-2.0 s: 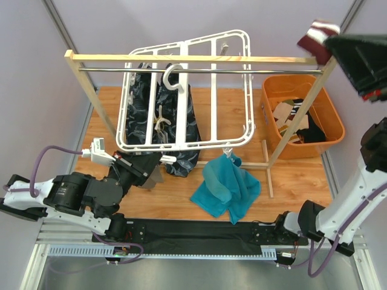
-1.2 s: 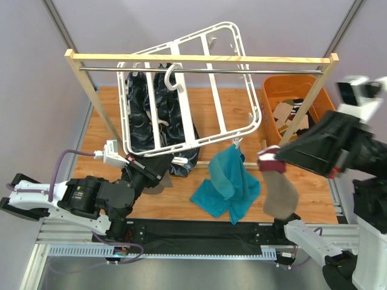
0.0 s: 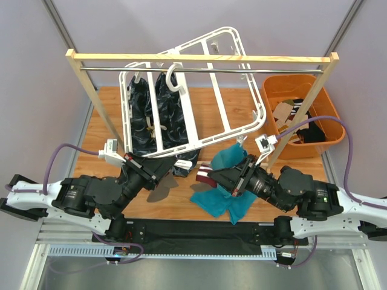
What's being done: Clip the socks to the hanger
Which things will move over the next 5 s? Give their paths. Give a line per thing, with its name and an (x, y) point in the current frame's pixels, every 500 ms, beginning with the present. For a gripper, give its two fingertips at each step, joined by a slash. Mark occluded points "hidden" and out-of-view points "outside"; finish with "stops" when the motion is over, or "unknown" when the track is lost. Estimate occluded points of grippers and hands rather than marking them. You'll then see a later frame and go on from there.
tan sock with maroon striped cuff: (204, 180) (201, 175) (200, 173) (201, 173) (198, 178) (195, 178) (197, 176) (195, 176) (190, 177) (172, 180) (166, 176)
tan sock with maroon striped cuff: (158, 182) (158, 182) (158, 183) (154, 183) (159, 182) (154, 182) (156, 182) (155, 180) (154, 177) (149, 175) (141, 170)
white plastic clip hanger: (188, 95) (189, 95) (190, 95) (187, 94) (187, 94) (187, 94) (187, 94) (187, 94) (185, 97) (183, 99) (180, 100)
robot's left gripper: (176, 159)/(176, 159) (175, 159)/(175, 159) (176, 159)/(176, 159) (177, 158)/(177, 158) (176, 158)/(176, 158) (175, 158)/(175, 158) (175, 158)/(175, 158) (174, 160)/(175, 157) (173, 166)/(176, 161) (168, 167)/(171, 162) (153, 170)/(155, 167)
robot's right gripper: (208, 172)/(208, 172) (207, 157)/(207, 157) (202, 160)/(202, 160) (201, 156)/(201, 156) (196, 159)/(196, 159) (194, 162)/(194, 162) (194, 159)/(194, 159) (193, 159)/(193, 159) (192, 157)/(192, 157) (190, 163)/(198, 163) (237, 171)/(243, 167)

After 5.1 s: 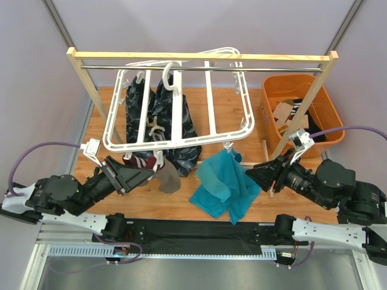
tan sock with maroon striped cuff: (138, 169) (144, 177) (149, 186) (137, 185) (140, 183) (135, 182) (133, 181) (134, 176) (135, 178) (141, 178) (138, 176)
white plastic clip hanger: (180, 100) (175, 101) (171, 101) (166, 100) (171, 100) (172, 100) (171, 100) (172, 99) (174, 99) (180, 97) (183, 99)
teal cloth: (226, 187) (218, 187) (211, 187) (202, 190) (205, 187) (205, 188) (204, 189) stops
robot's left gripper: (151, 171)/(153, 170) (138, 170)/(137, 171) (146, 170)/(145, 172) (160, 179)/(161, 181) (158, 169)/(163, 169) (145, 163)/(150, 162) (150, 165)/(155, 165) (153, 168)/(158, 168) (151, 167)/(156, 167) (150, 166)/(155, 167) (155, 163)/(157, 164)
robot's right gripper: (245, 169)/(252, 165) (235, 150)/(245, 148) (179, 173)/(184, 167) (165, 185)/(174, 175) (217, 184)/(228, 170) (250, 134)/(272, 133) (260, 83)/(280, 90) (221, 98)/(235, 104) (220, 98)/(224, 100) (235, 99)/(236, 102) (253, 107)/(253, 109)

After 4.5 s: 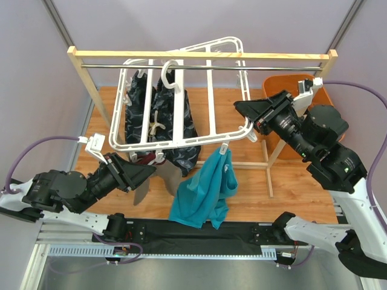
tan sock with maroon striped cuff: (167, 173) (169, 170) (170, 168) (165, 166) (156, 164) (149, 157) (131, 141) (126, 135) (126, 132) (124, 129) (123, 123)
tan sock with maroon striped cuff: (141, 178) (138, 176) (136, 175) (134, 169) (130, 161) (130, 151) (125, 135) (122, 129) (121, 126) (121, 123) (123, 116)
white plastic clip hanger: (180, 97) (183, 99) (186, 101) (186, 103) (184, 104) (182, 100) (178, 93) (177, 94) (176, 97) (174, 98) (171, 98)
teal cloth: (204, 190) (204, 192) (204, 193) (202, 196) (198, 198) (195, 198) (189, 197) (186, 196) (183, 194) (179, 193) (175, 193)
dark patterned shorts: (161, 123) (164, 124) (167, 124) (170, 123) (171, 121) (175, 117) (179, 113) (181, 114) (183, 116) stops
robot's left gripper: (151, 166)/(156, 167) (155, 162)/(158, 163) (152, 145)/(156, 144) (136, 134)/(142, 132) (130, 146)/(133, 145) (151, 155)/(151, 157) (164, 166)/(166, 169) (159, 164)/(165, 167) (152, 152)/(161, 152) (139, 149)/(146, 147) (140, 149)/(148, 148)
robot's right gripper: (237, 99)/(238, 101) (252, 107)/(252, 109) (243, 115)/(244, 121) (225, 128)/(228, 130) (215, 132)/(217, 131) (198, 140)/(200, 140) (178, 138)/(181, 139) (178, 134)/(183, 136) (209, 140)/(222, 142) (220, 133)/(235, 127) (181, 173)/(188, 152)

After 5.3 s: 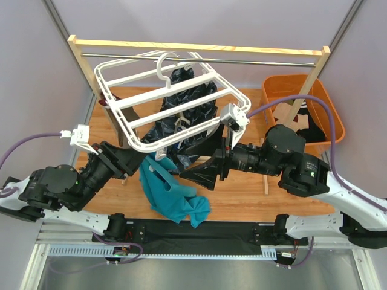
robot's left gripper: (140, 149)/(148, 148) (140, 151)/(148, 151) (141, 152)/(149, 152) (140, 152)/(147, 152) (139, 152)/(146, 152) (140, 155)/(144, 155) (142, 172)/(141, 175) (163, 161)/(165, 164) (169, 154)/(177, 157) (156, 159)/(159, 161) (164, 158)/(171, 160)
robot's right gripper: (178, 170)/(184, 149) (165, 178)/(172, 155) (161, 164)/(173, 146) (155, 160)/(167, 144) (158, 153)/(164, 145) (160, 151)/(161, 149) (161, 150)/(163, 148) (165, 164)/(167, 162) (170, 165)/(171, 163) stops

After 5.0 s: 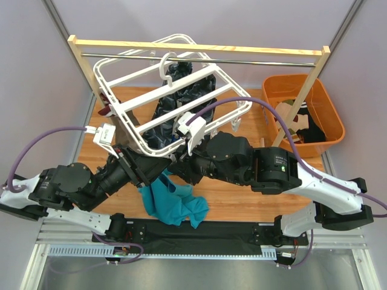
tan sock with maroon striped cuff: (121, 124) (120, 122) (120, 120) (120, 118) (120, 117) (119, 117) (117, 115) (117, 115) (118, 117) (118, 117) (112, 118)
tan sock with maroon striped cuff: (122, 113) (122, 110) (121, 107) (122, 106) (123, 105) (123, 105) (125, 105) (125, 105) (124, 104) (123, 101) (120, 112)
white plastic clip hanger: (171, 94) (170, 93) (169, 91) (170, 91) (170, 90) (170, 88) (169, 87) (169, 87) (170, 87) (170, 85) (171, 99)
teal cloth: (171, 196) (171, 196) (171, 196) (171, 196) (171, 196) (170, 197) (170, 197) (169, 197) (168, 197) (168, 195) (169, 185)
dark patterned shorts: (182, 115) (181, 115) (181, 114) (181, 114) (181, 115) (181, 115) (181, 115) (181, 115) (182, 115) (182, 113) (189, 124)
robot's left gripper: (164, 157)/(171, 159) (166, 156)/(173, 156) (168, 155)/(174, 155) (169, 155)/(174, 155) (167, 155)/(171, 155) (166, 154)/(170, 153) (160, 153)/(164, 153) (155, 155)/(158, 154) (160, 160)/(163, 160) (159, 162)/(162, 163) (163, 173)/(163, 173)
robot's right gripper: (168, 164)/(170, 162) (168, 165)/(170, 163) (168, 164)/(169, 162) (164, 170)/(173, 160) (178, 170)/(197, 151) (243, 148)/(264, 143) (272, 145)/(285, 148) (294, 153)/(301, 160) (319, 104)/(323, 117) (302, 87)/(311, 97) (285, 103)/(292, 108)

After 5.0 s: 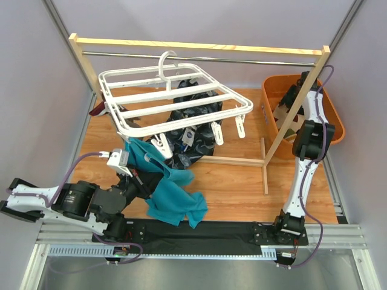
robot's left gripper: (163, 173)/(163, 173) (161, 168)/(161, 168) (155, 168)/(159, 169) (148, 163)/(153, 164) (151, 162)/(157, 164) (151, 162)/(157, 163) (145, 161)/(150, 161) (145, 160)/(150, 161) (145, 159)/(150, 159) (147, 159)/(151, 160) (154, 169)/(155, 172)
robot's right gripper: (286, 102)/(293, 108) (283, 101)/(293, 109) (290, 91)/(302, 102) (326, 83)/(344, 101) (261, 141)/(270, 140) (198, 202)/(204, 184) (158, 171)/(173, 148) (152, 161)/(162, 143) (149, 152)/(159, 137) (150, 140)/(151, 140) (159, 140)/(159, 140)

